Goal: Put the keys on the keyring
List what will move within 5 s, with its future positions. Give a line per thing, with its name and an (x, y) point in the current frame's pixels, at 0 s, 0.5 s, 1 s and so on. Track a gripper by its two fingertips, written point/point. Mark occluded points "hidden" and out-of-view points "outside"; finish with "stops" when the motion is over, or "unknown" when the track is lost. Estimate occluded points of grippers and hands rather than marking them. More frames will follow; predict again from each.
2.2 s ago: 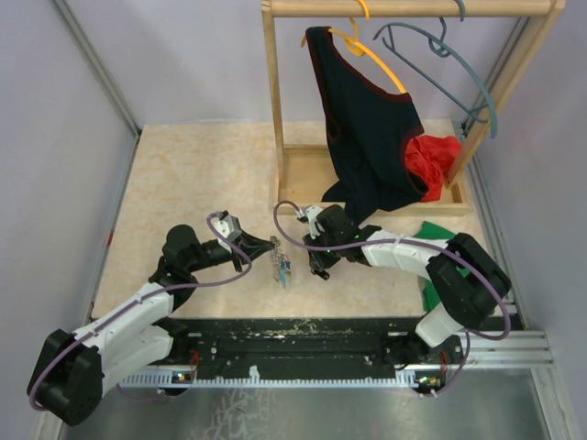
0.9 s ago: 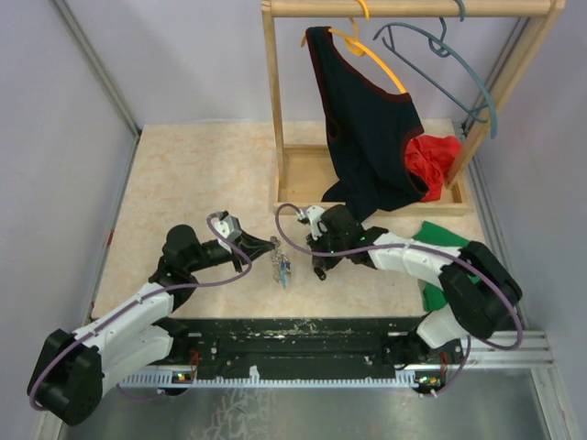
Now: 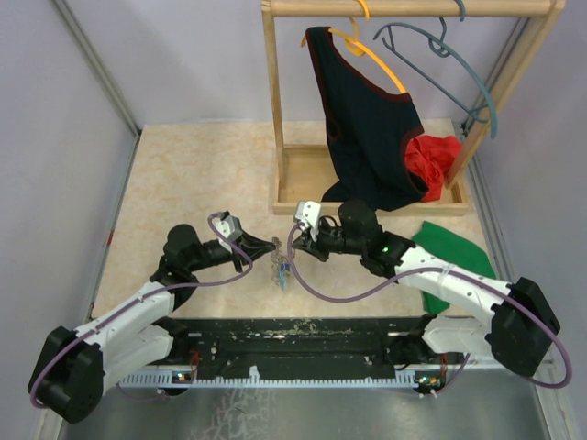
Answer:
key with black tag: (299, 248) (294, 246) (292, 247) (290, 248) (290, 248) (289, 248) (296, 252) (310, 261) (323, 278) (326, 271) (326, 269)
robot's right gripper: (292, 244)/(292, 244) (287, 244)/(288, 243) (286, 248)/(286, 247) (284, 246)/(284, 245) (284, 247)/(284, 247) (284, 248)/(284, 247) (284, 247)/(284, 246) (310, 258)/(310, 257) (322, 269)/(323, 269) (316, 260)/(321, 256) (299, 237)/(306, 228)

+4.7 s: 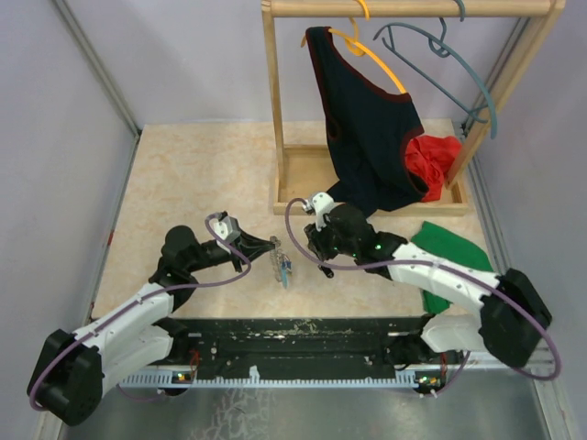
robot's right gripper: (309, 246)/(317, 238) (290, 246)/(295, 236) (281, 243)/(284, 234) (279, 247)/(282, 240) (277, 246)/(279, 242) (276, 246)/(278, 241) (277, 250)/(278, 246) (278, 252)/(279, 247) (281, 251)/(282, 247) (285, 251)/(287, 245) (282, 253)/(282, 248)

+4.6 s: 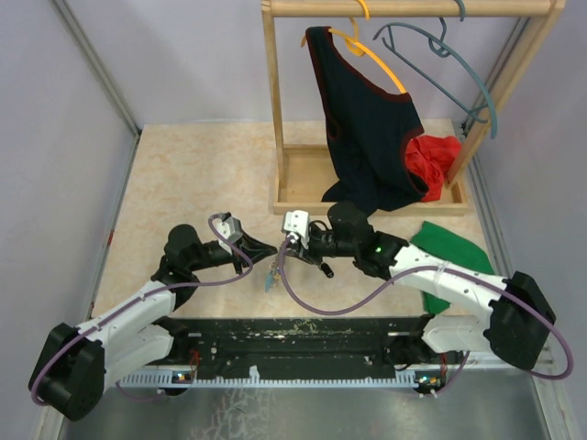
robot's right gripper: (284, 252)/(285, 246) (281, 252)/(282, 248) (280, 251)/(280, 250) (284, 251)/(284, 250) (285, 252)/(285, 251) (285, 252)/(285, 252) (284, 253)/(284, 252) (284, 254)/(284, 253) (283, 255)/(283, 254) (286, 251)/(288, 239) (312, 248)/(321, 239)

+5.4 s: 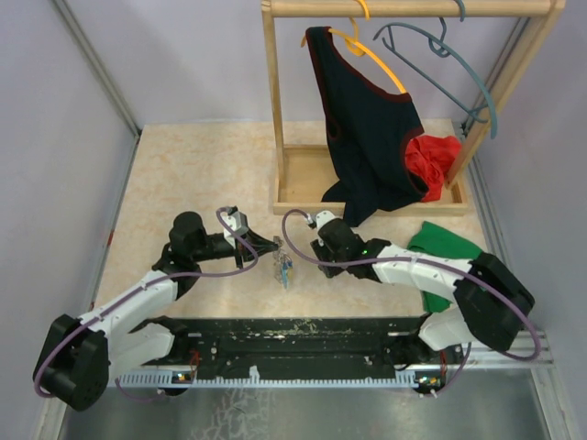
key with black tag: (326, 269) (326, 269) (326, 269) (326, 269) (326, 269) (327, 269) (328, 269) (320, 258) (309, 258) (302, 257) (298, 257)
robot's right gripper: (322, 266)/(328, 261) (321, 264)/(325, 262) (322, 263)/(325, 261) (322, 263)/(325, 261) (321, 262)/(323, 260) (322, 262)/(324, 261) (322, 261)/(323, 261) (317, 246)/(318, 246) (306, 249)/(306, 248) (298, 256)/(298, 255) (293, 254)/(293, 253)

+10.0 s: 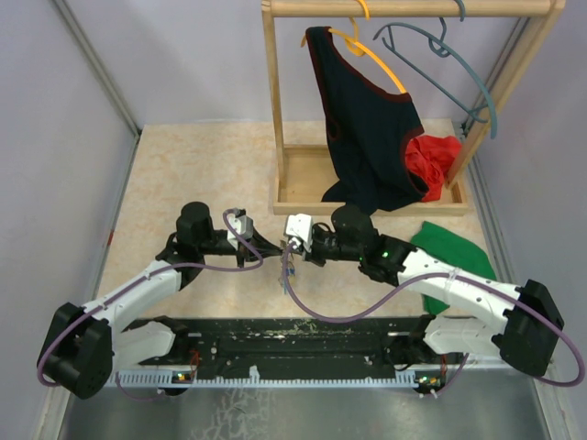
key with black tag: (293, 253) (293, 253) (293, 254) (293, 254) (293, 254) (293, 254) (293, 254) (293, 255) (292, 254) (290, 251) (306, 261)
robot's right gripper: (287, 249)/(287, 248) (288, 251)/(289, 250) (289, 251)/(289, 250) (289, 251)/(289, 250) (288, 252)/(289, 251) (288, 252)/(288, 251) (286, 251)/(287, 250) (286, 250)/(286, 250) (285, 249)/(286, 248) (282, 246)/(282, 244) (285, 241)/(286, 235)

